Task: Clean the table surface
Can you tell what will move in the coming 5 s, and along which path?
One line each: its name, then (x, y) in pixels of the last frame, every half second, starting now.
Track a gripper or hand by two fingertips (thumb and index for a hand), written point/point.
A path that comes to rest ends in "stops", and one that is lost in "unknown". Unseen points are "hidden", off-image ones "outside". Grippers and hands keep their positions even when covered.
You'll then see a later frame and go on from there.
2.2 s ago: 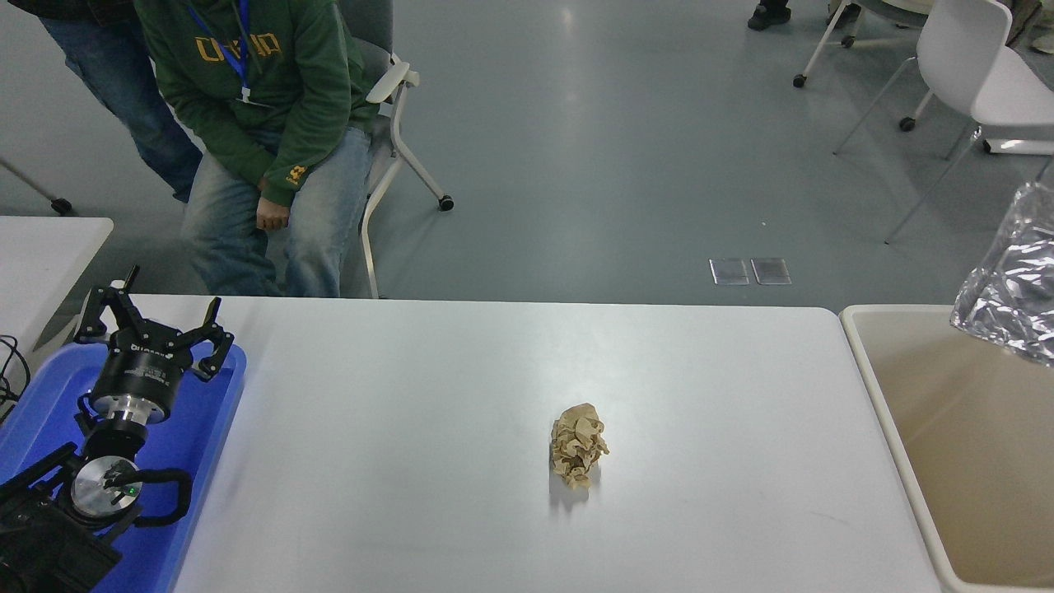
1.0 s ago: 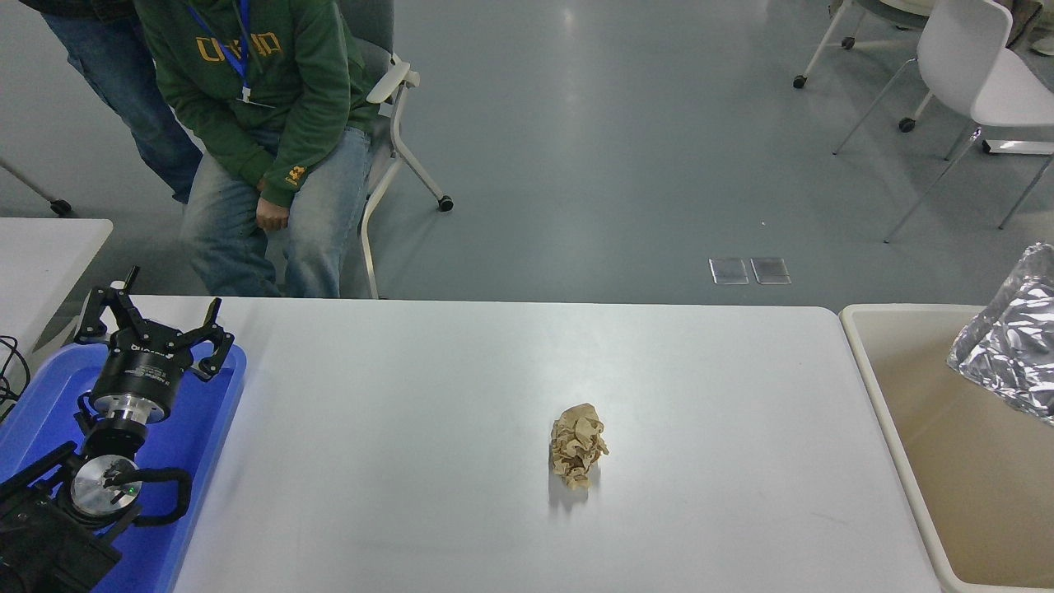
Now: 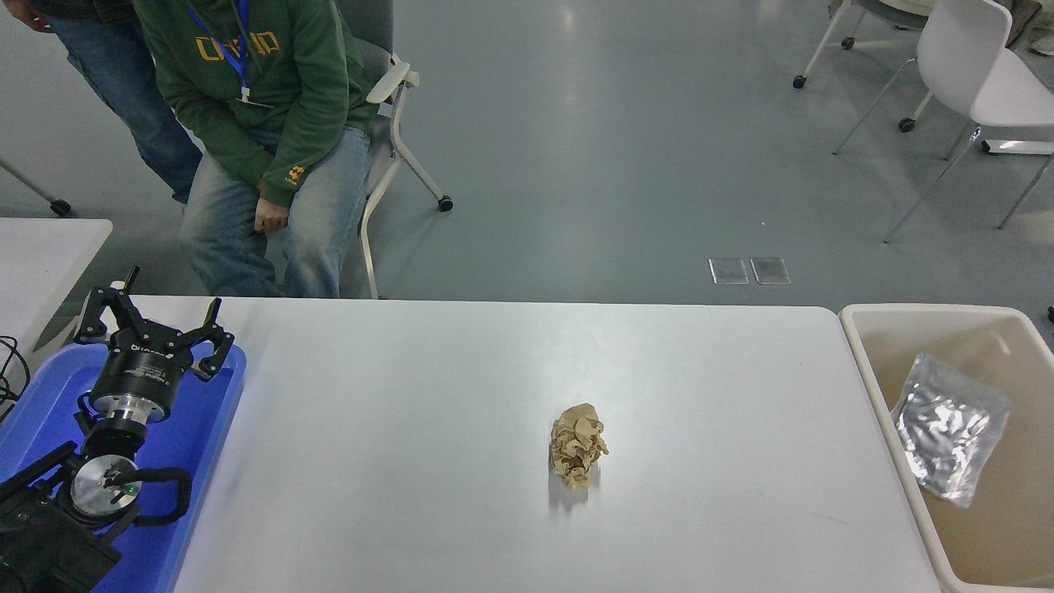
robot's right gripper: (1052, 330)/outside (1044, 322)/outside (1030, 303)/outside (983, 277)/(1001, 339) (921, 256)/(906, 320) (850, 237)/(806, 291) (819, 239)/(763, 279) (810, 232)/(756, 276) (791, 229)/(741, 276) (773, 227)/(724, 276) (765, 232)/(721, 283)

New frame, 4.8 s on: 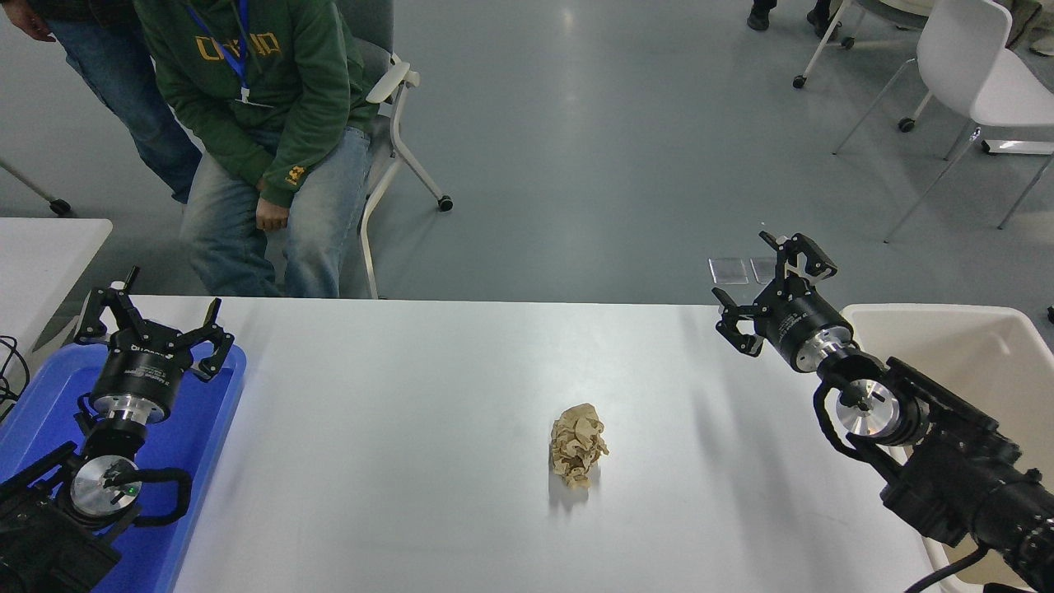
robot's right gripper: (766, 229)/(721, 280) (768, 234)/(726, 285) (792, 233)/(751, 287) (782, 215)/(758, 277) (710, 261)/(732, 299) (632, 367)/(679, 369) (615, 429)/(668, 428) (574, 459)/(628, 461) (544, 453)/(598, 460) (518, 445)/(572, 453) (526, 422)/(581, 432)

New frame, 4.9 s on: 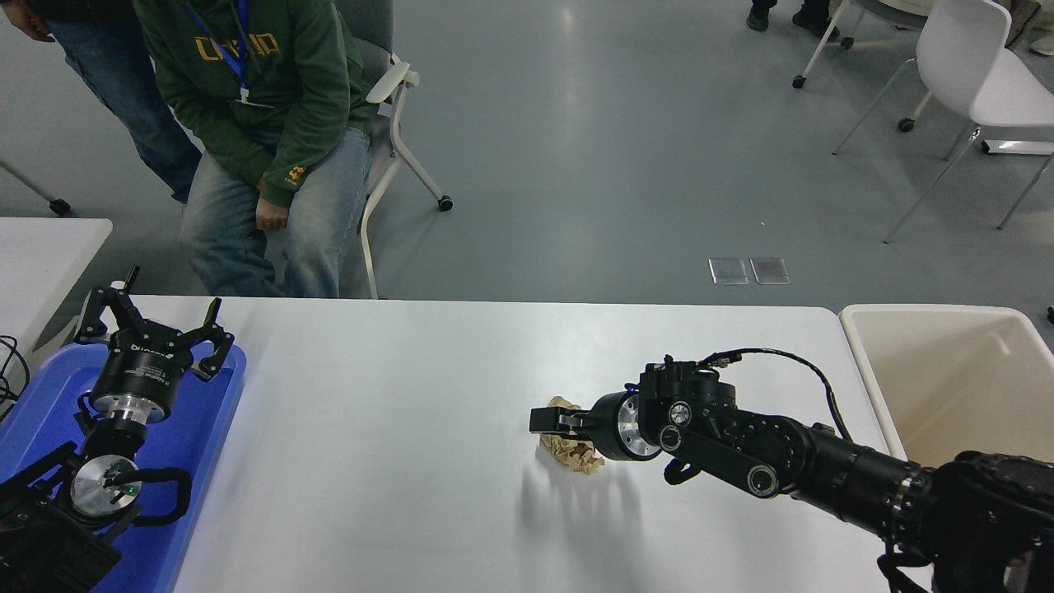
crumpled brown paper: (570, 437) (568, 437) (554, 435) (549, 433) (584, 389) (667, 307) (745, 257) (773, 245) (803, 235) (881, 210) (977, 200)
robot's right gripper: (525, 426)/(579, 435) (524, 431)/(572, 437) (546, 440)/(546, 440) (543, 440)/(543, 440) (575, 398)/(575, 398) (668, 310)/(668, 310) (759, 251)/(759, 251) (781, 243)/(781, 243) (799, 242)/(799, 242) (910, 200)/(910, 200) (1003, 197)/(1003, 197)

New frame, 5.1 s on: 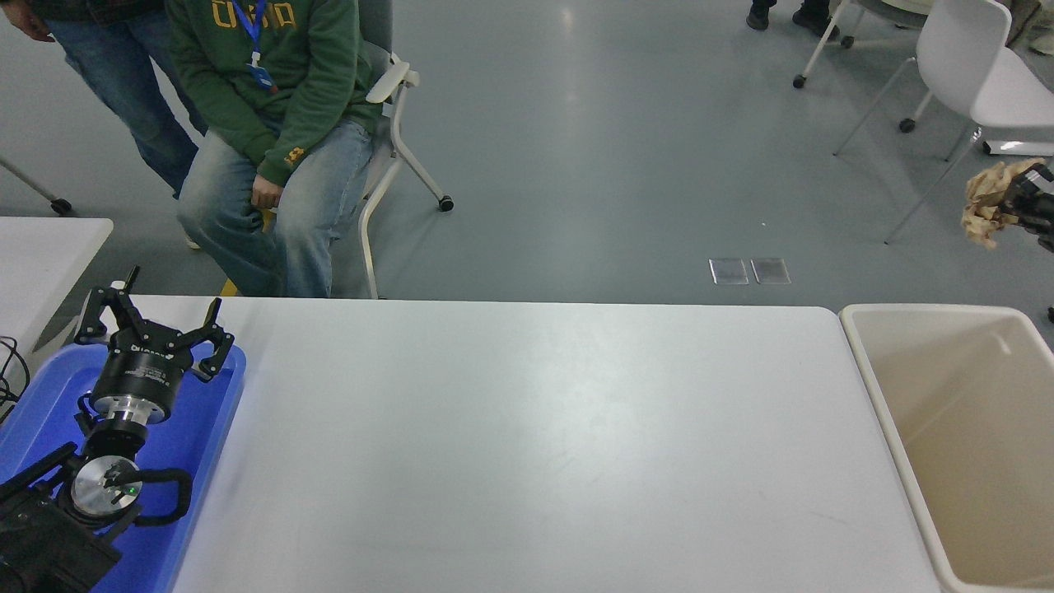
crumpled brown paper: (995, 201) (1021, 222) (1048, 258) (1047, 292) (1027, 312) hidden hidden hidden hidden hidden hidden
right hand: (254, 196)/(254, 206) (258, 193)/(258, 204) (260, 198)/(267, 209) (284, 200)/(289, 210) (322, 185)/(326, 195) (381, 165)/(382, 176) (443, 149)/(442, 160) (496, 149)/(495, 159) (558, 153)/(557, 163) (602, 157)/(603, 168) (628, 167)/(629, 178)
robot's right gripper: (1012, 201)/(1012, 201) (1040, 219)/(1040, 219) outside outside (1036, 305)/(1040, 316) (1013, 294)/(1036, 355) (1005, 291)/(1028, 352) (971, 286)/(987, 347) (907, 237)/(903, 300) (825, 196)/(803, 258) (769, 214)/(731, 271)

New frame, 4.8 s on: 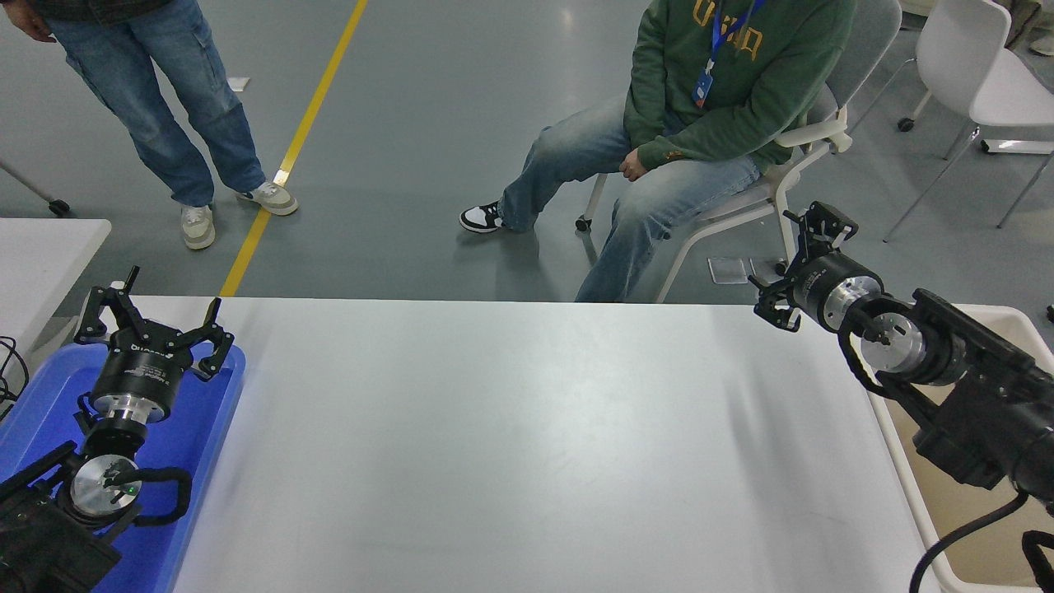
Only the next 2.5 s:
right hand: (624, 165)/(624, 176) (636, 171)/(639, 183) (650, 194)/(653, 205) (745, 200)/(740, 210) (862, 274)/(859, 291) (945, 385)/(947, 412)
robot's right gripper: (791, 207)/(757, 266) (735, 229)/(692, 281) (727, 233)/(678, 280) (722, 225)/(673, 274) (748, 234)/(695, 278) (779, 253)/(723, 292)

